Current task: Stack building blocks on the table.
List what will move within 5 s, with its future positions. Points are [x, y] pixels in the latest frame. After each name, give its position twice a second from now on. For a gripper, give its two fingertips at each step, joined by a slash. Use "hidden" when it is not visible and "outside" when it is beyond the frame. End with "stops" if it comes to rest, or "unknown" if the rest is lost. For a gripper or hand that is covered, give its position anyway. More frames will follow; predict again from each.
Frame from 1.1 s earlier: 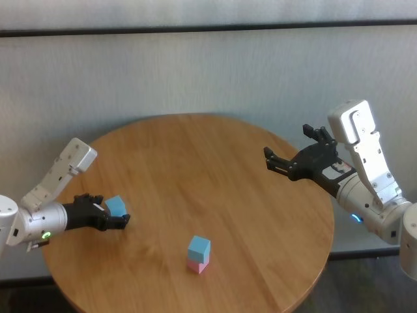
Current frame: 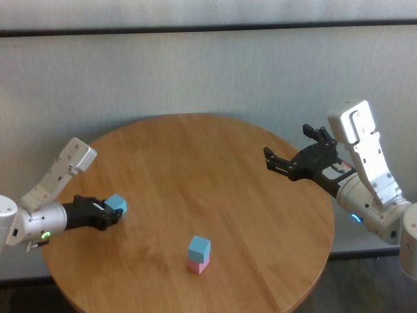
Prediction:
light blue cube: [116, 205] [120, 205] [128, 209] [153, 228] [179, 246] [193, 244] [198, 244] [200, 244] [201, 242] stops
robot's left gripper: [111, 198]/[124, 207] [114, 196]/[124, 203] [122, 199]/[133, 207] [152, 216]/[161, 228] [180, 231]/[187, 245] [194, 233]/[201, 248] [199, 234]/[206, 249] [202, 234]/[208, 248] [202, 233]/[209, 247] [202, 231]/[209, 245] [201, 230]/[208, 244]

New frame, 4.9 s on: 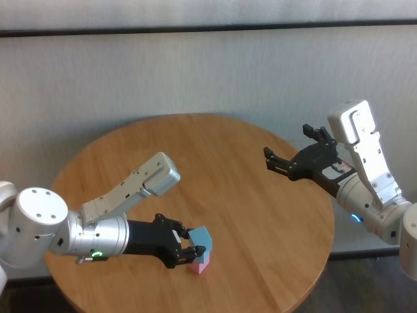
robot's left gripper: [202, 230]/[209, 244] [201, 230]/[207, 243] [202, 230]/[209, 243] [204, 233]/[211, 246] [204, 234]/[211, 247] [203, 229]/[214, 250] [197, 224]/[213, 255] [186, 214]/[205, 248] [161, 181]/[187, 210] [134, 161]/[168, 185] [137, 162]/[173, 183]

